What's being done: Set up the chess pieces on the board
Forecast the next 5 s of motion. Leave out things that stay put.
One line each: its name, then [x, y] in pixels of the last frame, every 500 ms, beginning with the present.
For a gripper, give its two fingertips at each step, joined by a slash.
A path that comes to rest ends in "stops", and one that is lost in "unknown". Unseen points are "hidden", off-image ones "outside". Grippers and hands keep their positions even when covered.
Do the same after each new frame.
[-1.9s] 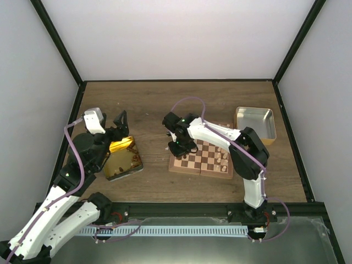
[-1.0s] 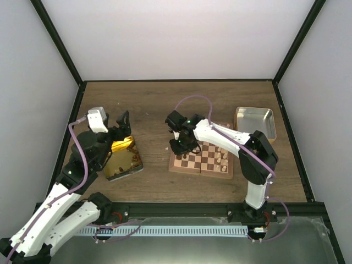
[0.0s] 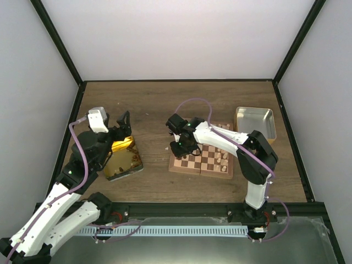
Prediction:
robot's left gripper: [109, 114]/[129, 112] [110, 114]/[129, 112] [110, 114]/[129, 112] [110, 114]/[130, 112] [111, 114]/[130, 112] [114, 114]/[133, 113] [116, 114]/[136, 113] [116, 114]/[136, 113] [116, 114]/[136, 113] [116, 114]/[136, 113] [117, 123]/[130, 118]
robot's right gripper: [177, 155]/[181, 154] [178, 157]/[180, 156] [178, 155]/[180, 154] [178, 155]/[180, 155] [177, 156]/[181, 155] [177, 149]/[182, 148] [178, 150]/[182, 149] [178, 147]/[180, 147] [179, 147]/[181, 147] [177, 149]/[183, 148] [179, 134]/[188, 134]

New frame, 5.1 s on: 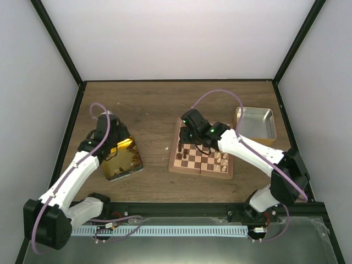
dark chess piece: [131, 150] [131, 150] hidden hidden hidden [135, 141] [141, 134] [144, 132] [151, 129] [176, 117] hidden
robot's left gripper: [115, 133]/[126, 127] [121, 151]/[131, 144] [124, 151]/[130, 147] [122, 153]/[127, 151] [122, 150]/[125, 148] [130, 136]/[132, 134] [139, 130]/[141, 128] [141, 129]/[142, 127] [140, 133]/[144, 126] [131, 127]/[141, 121] [123, 128]/[135, 124]
robot's right gripper: [180, 134]/[189, 135] [185, 136]/[194, 136] [189, 135]/[198, 135] [189, 136]/[198, 135] [180, 137]/[189, 136] [158, 140]/[166, 138] [141, 133]/[148, 134] [142, 136]/[147, 138] [145, 135]/[147, 136] [181, 122]/[184, 122] [189, 133]/[192, 132]

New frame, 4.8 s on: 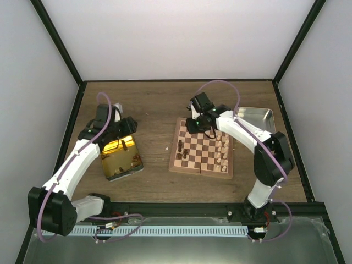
dark chess piece: hidden hidden hidden [193, 142] hidden hidden hidden [189, 127] [188, 128] stops
robot's left gripper: [125, 128]/[137, 123] [120, 129]/[133, 125] [118, 130]/[131, 126] [118, 129]/[131, 126] [118, 130]/[131, 126] [123, 129]/[136, 125] [134, 128]/[146, 125] [162, 129]/[172, 125] [179, 130]/[187, 125] [183, 126]/[186, 123] [184, 127]/[185, 126]
robot's right gripper: [189, 129]/[192, 129] [188, 135]/[190, 134] [188, 141]/[192, 140] [187, 140]/[191, 139] [191, 147]/[198, 145] [193, 145]/[198, 144] [194, 142]/[197, 141] [191, 133]/[194, 132] [188, 131]/[191, 130] [187, 132]/[190, 131] [185, 134]/[190, 131]

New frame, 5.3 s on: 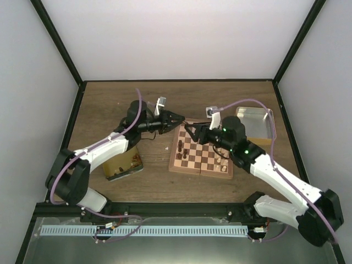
dark chess piece: [185, 122] [185, 117] [185, 113] [184, 113] [180, 113] hidden hidden [182, 138] stops
robot's left gripper: [184, 120]/[185, 119] [184, 111]/[184, 109] [183, 110]/[183, 108] [183, 111]/[183, 109] [176, 114]/[178, 110] [146, 122]/[153, 118] [139, 124]/[147, 121] [139, 125]/[147, 122] [139, 128]/[147, 124] [138, 127]/[146, 124] [134, 127]/[142, 123]
robot's right gripper: [185, 127]/[193, 125] [188, 119]/[192, 121] [188, 115]/[189, 116] [187, 115]/[188, 116] [185, 112]/[187, 113] [188, 125]/[191, 125] [181, 134]/[184, 133] [181, 136]/[184, 135] [181, 136]/[185, 135] [179, 136]/[184, 134] [179, 133]/[182, 133]

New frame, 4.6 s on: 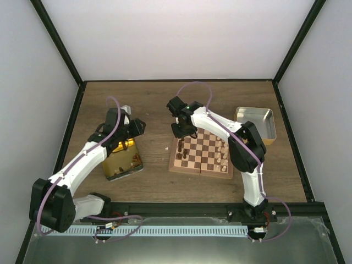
robot's left gripper: [137, 127]/[145, 124] [134, 127]/[142, 123] [123, 133]/[135, 127] [116, 148]/[124, 144] [121, 146]/[125, 144] [122, 148]/[124, 146] [129, 127]/[131, 125] [124, 149]/[130, 144] [128, 151]/[134, 147] [129, 152]/[133, 149] [125, 152]/[131, 149]
robot's right gripper: [179, 135]/[184, 134] [179, 133]/[181, 132] [178, 126]/[184, 124] [184, 116]/[191, 116] [185, 115]/[192, 115] [183, 116]/[190, 116] [166, 125]/[172, 124] [166, 125]/[171, 125] [167, 127]/[172, 127] stops

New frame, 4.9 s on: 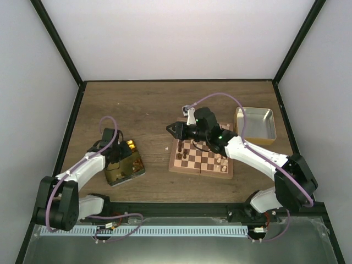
robot's left gripper: [124, 152]/[131, 149] [127, 149]/[134, 146] [126, 152]/[130, 150] [129, 156]/[134, 154] [128, 152]/[135, 151] [131, 132]/[139, 135] [127, 145]/[133, 150] [129, 151]/[134, 155] [133, 151]/[135, 153] [132, 150]/[133, 151] [132, 146]/[133, 147]
robot's right gripper: [167, 128]/[172, 128] [167, 129]/[172, 129] [167, 130]/[173, 130] [167, 130]/[173, 130] [167, 130]/[173, 130] [172, 126]/[177, 125] [173, 126]/[179, 125] [173, 127]/[179, 127] [173, 128]/[180, 128] [173, 128]/[180, 128] [169, 130]/[175, 129]

